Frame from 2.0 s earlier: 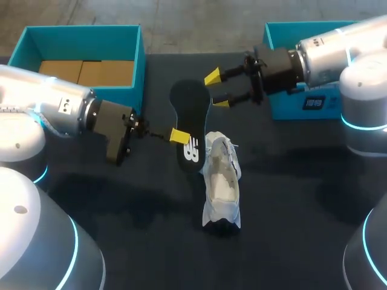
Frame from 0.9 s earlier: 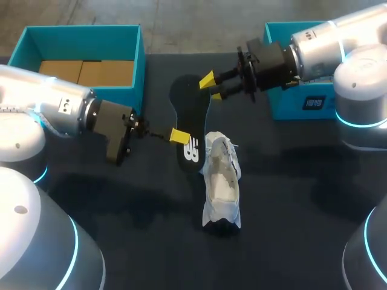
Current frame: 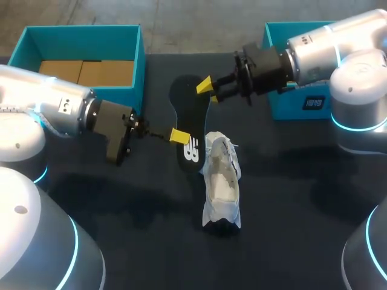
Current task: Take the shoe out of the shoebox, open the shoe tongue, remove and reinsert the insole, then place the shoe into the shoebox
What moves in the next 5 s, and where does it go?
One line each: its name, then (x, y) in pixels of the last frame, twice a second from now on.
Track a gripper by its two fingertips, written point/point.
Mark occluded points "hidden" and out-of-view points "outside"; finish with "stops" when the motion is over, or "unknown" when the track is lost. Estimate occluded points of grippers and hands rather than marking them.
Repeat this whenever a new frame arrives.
black insole with white logo: (190, 121) (190, 120) (191, 121) (199, 124) (205, 129) (207, 134) (206, 137) stops
robot's left gripper: (188, 139)/(188, 139) (188, 139)/(188, 139) (188, 137)/(187, 138) (175, 126)/(174, 132) (157, 120)/(156, 131) (147, 100)/(138, 116) (148, 82)/(129, 97) (170, 77)/(142, 90) (198, 73)/(163, 81) (214, 68)/(175, 69) (220, 67)/(178, 65)
robot's right gripper: (197, 91)/(199, 96) (196, 93)/(196, 95) (197, 95)/(197, 96) (205, 98)/(205, 99) (212, 103)/(212, 104) (213, 109)/(213, 110) (213, 113)/(214, 114) stops

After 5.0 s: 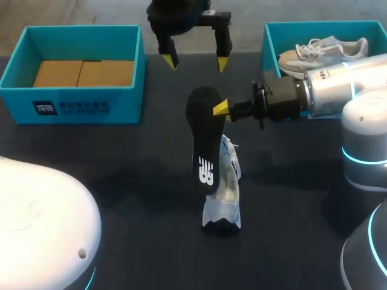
robot's left gripper: (220, 67)/(178, 65) (225, 60)/(181, 63) (203, 65)/(164, 77) (180, 59)/(150, 79) (167, 58)/(152, 83) (156, 69)/(150, 94) (149, 92)/(149, 113) (158, 95)/(162, 115) (164, 96)/(167, 116) (175, 104)/(177, 125) (185, 104)/(186, 123)

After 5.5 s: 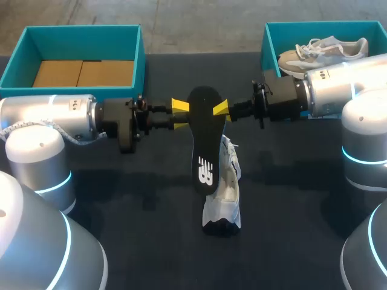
black insole with white logo: (206, 138) (206, 138) (207, 138) (206, 139) (204, 143) (202, 148) (203, 150) (204, 151) (205, 151) (208, 149) (210, 147)
robot's left gripper: (188, 108)/(189, 118) (192, 108)/(192, 115) (194, 112)/(194, 113) (194, 113)/(194, 114) (195, 114)/(195, 115) (192, 121)/(192, 122) (188, 130)/(188, 131) (189, 129)/(189, 130) (196, 124)/(196, 125) (199, 122)/(199, 123) (200, 121)/(200, 122)
robot's right gripper: (213, 113)/(214, 114) (214, 113)/(214, 114) (214, 113)/(214, 114) (214, 113)/(214, 114) (213, 104)/(219, 124) (225, 108)/(234, 135) (236, 116)/(245, 143) (226, 113)/(234, 140) (220, 113)/(224, 132) (219, 114)/(221, 127) (217, 116)/(218, 125)

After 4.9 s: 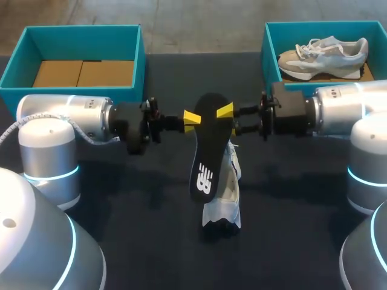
black insole with white logo: (210, 147) (210, 146) (210, 146) (210, 146) (210, 146) (210, 146) (210, 146) (210, 146) (209, 147) (206, 152) (196, 167)
robot's left gripper: (200, 121)/(200, 122) (200, 121)/(200, 122) (200, 120)/(200, 121) (200, 119)/(200, 122) (202, 114)/(203, 126) (208, 117)/(208, 123) (209, 119)/(209, 124) (211, 120)/(211, 123) (211, 121)/(211, 123) (208, 126)/(208, 128) (198, 139)/(198, 140)
robot's right gripper: (217, 116)/(219, 126) (217, 116)/(218, 123) (220, 119)/(221, 121) (220, 120)/(221, 121) (221, 120)/(221, 121) (220, 121)/(220, 122) (220, 121)/(220, 122) (220, 121)/(220, 122) (219, 119)/(220, 125) (224, 110)/(228, 136) (237, 118)/(242, 146)

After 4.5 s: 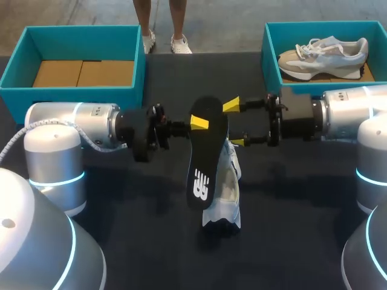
black insole with white logo: (206, 152) (196, 167) (191, 180) (187, 193) (183, 204) (183, 204) (184, 207) (191, 216) (196, 220) (201, 219) (202, 217)
robot's left gripper: (208, 126)/(208, 128) (198, 139)/(198, 140) (194, 162)/(194, 164) (191, 175)/(191, 177) (190, 175)/(191, 177) (191, 176)/(191, 178) (193, 181)/(193, 183) (203, 192)/(203, 195) (207, 197)/(207, 199) (210, 197)/(210, 199) (212, 196)/(212, 199)
robot's right gripper: (224, 110)/(228, 136) (237, 118)/(242, 146) (249, 135)/(255, 163) (251, 148)/(258, 176) (252, 148)/(258, 176) (251, 148)/(258, 177) (252, 165)/(259, 193) (250, 180)/(260, 210) (243, 187)/(257, 215) (239, 185)/(256, 210) (241, 186)/(257, 211)

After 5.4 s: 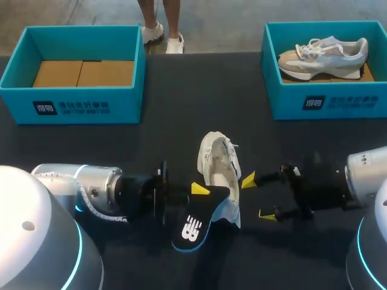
black insole with white logo: (201, 216) (198, 214) (195, 211) (194, 206) (197, 204) (200, 203) (201, 202) (204, 202) (208, 201) (210, 202) (212, 202)
robot's left gripper: (209, 194)/(209, 197) (208, 195)/(208, 197) (209, 192)/(209, 195) (209, 190)/(209, 192) (212, 188)/(212, 191) (213, 187)/(213, 190) (212, 187)/(212, 189) (214, 187)/(214, 189) (219, 187)/(219, 189) (220, 186)/(220, 189) (224, 187)/(224, 190)

